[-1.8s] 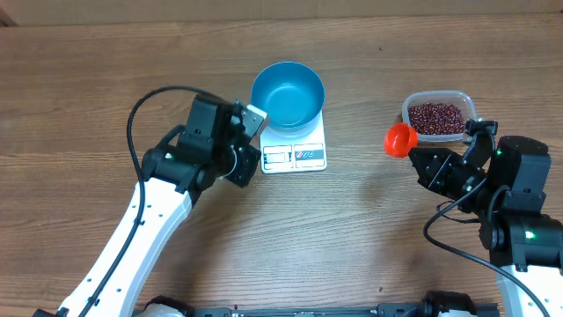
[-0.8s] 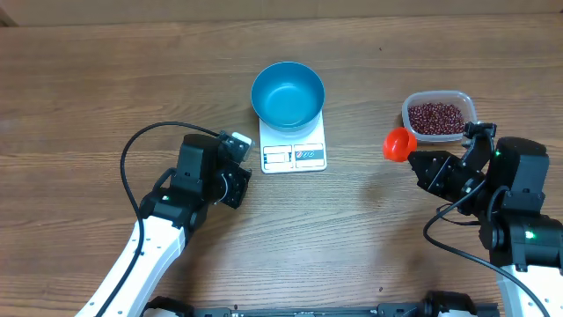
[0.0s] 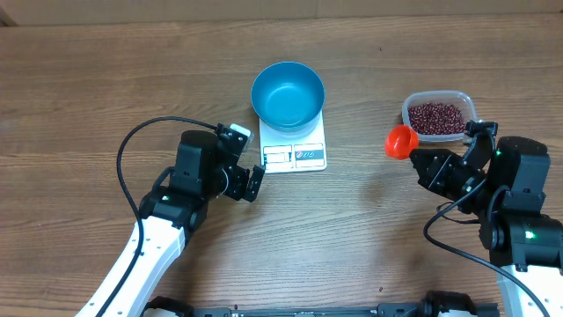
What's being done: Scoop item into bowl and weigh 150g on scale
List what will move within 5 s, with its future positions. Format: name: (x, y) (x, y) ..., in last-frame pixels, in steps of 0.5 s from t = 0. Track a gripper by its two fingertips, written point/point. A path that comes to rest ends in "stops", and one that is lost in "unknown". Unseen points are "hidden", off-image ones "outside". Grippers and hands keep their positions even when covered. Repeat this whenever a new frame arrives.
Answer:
orange measuring scoop: (403, 143) (406, 142) (406, 142) (407, 142) (407, 142) (407, 142) (407, 142) (407, 142) (421, 130) (434, 119) hidden
robot's left gripper: (226, 151)/(264, 169) (224, 147)/(262, 174) (227, 144)/(264, 174) (230, 154)/(265, 183) stops
robot's right gripper: (414, 154)/(414, 154) (416, 154)/(416, 154) (416, 154)/(416, 154) (416, 154)/(416, 154) (417, 154)/(417, 154) (417, 154)/(417, 154) (417, 154)/(417, 154) (417, 154)/(417, 154) (416, 157)/(416, 157) (451, 103)/(451, 103) (473, 92)/(473, 92)

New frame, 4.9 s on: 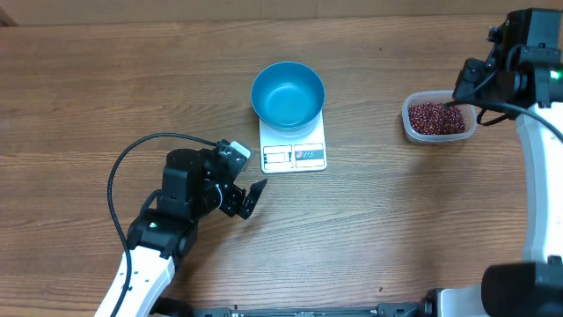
orange measuring scoop: hidden (466, 112) (461, 114) (450, 119) (441, 120) (442, 119) (449, 117) (451, 115) (404, 105) (356, 95) (309, 85)
robot's right gripper: (469, 89)/(469, 89) (472, 104)/(472, 104) (464, 113)/(464, 113) (443, 119)/(443, 119) (438, 121)/(438, 121) (441, 121)/(441, 121) (459, 118)/(459, 118) (466, 120)/(466, 120) (441, 106)/(441, 106) (379, 90)/(379, 90) (325, 88)/(325, 88)

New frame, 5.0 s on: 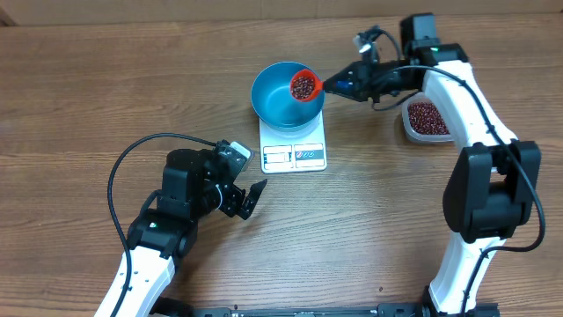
orange measuring scoop: (309, 85) (301, 83) (298, 86) hidden (378, 60) hidden hidden hidden hidden (436, 116) (434, 119)
robot's right gripper: (325, 88)/(325, 88) (312, 81)/(312, 81) (307, 88)/(307, 88) (302, 90)/(302, 90) (352, 72)/(352, 72) (464, 98)/(464, 98) (456, 119)/(456, 119) (457, 121)/(457, 121) (443, 125)/(443, 125) (428, 127)/(428, 127) (424, 126)/(424, 126)

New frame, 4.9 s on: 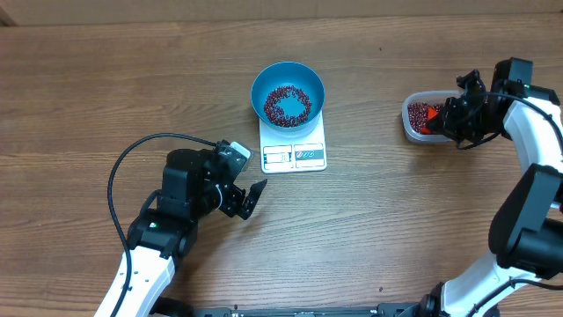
orange measuring scoop: (435, 119) (429, 118) (432, 122) (440, 117) (442, 112) (437, 110) (402, 103) (359, 98) (331, 98) (302, 98) (295, 91)
robot's right gripper: (427, 127)/(427, 127) (423, 125)/(423, 125) (438, 129)/(438, 129) (450, 126)/(450, 126) (454, 123)/(454, 123) (451, 122)/(451, 122) (416, 116)/(416, 116) (370, 104)/(370, 104) (317, 97)/(317, 97) (309, 102)/(309, 102) (300, 96)/(300, 96)

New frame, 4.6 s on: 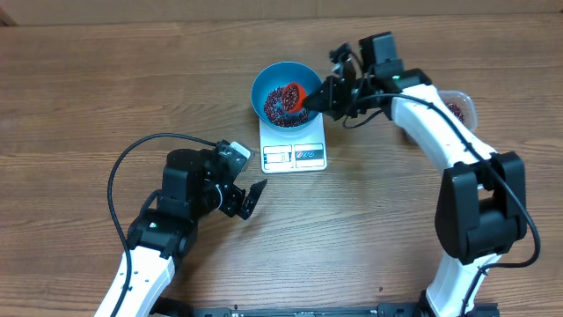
orange measuring scoop: (296, 98) (294, 90) (292, 82) (289, 74) (355, 53) (437, 79) (440, 115) (441, 122) hidden (430, 117) (430, 118)
robot's right gripper: (304, 105)/(304, 105) (302, 94)/(302, 94) (297, 95)/(297, 95) (293, 94)/(293, 94) (369, 67)/(369, 67) (444, 87)/(444, 87) (442, 111)/(442, 111) (449, 121)/(449, 121) (439, 123)/(439, 123) (424, 124)/(424, 124) (425, 124)/(425, 124)

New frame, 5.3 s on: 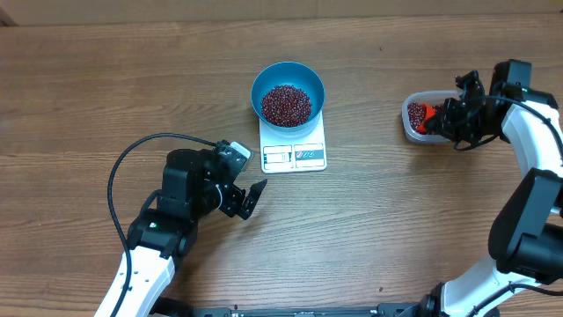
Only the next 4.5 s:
orange measuring scoop: (429, 119) (431, 121) (442, 114) (444, 103) (425, 100) (369, 88) (319, 89) (305, 91) hidden hidden
robot's right gripper: (426, 126)/(426, 126) (434, 130)/(434, 130) (449, 124)/(449, 124) (452, 116)/(452, 116) (432, 113)/(432, 113) (380, 102)/(380, 102) (323, 102)/(323, 102) (306, 97)/(306, 97) (308, 98)/(308, 98) (304, 95)/(304, 95)

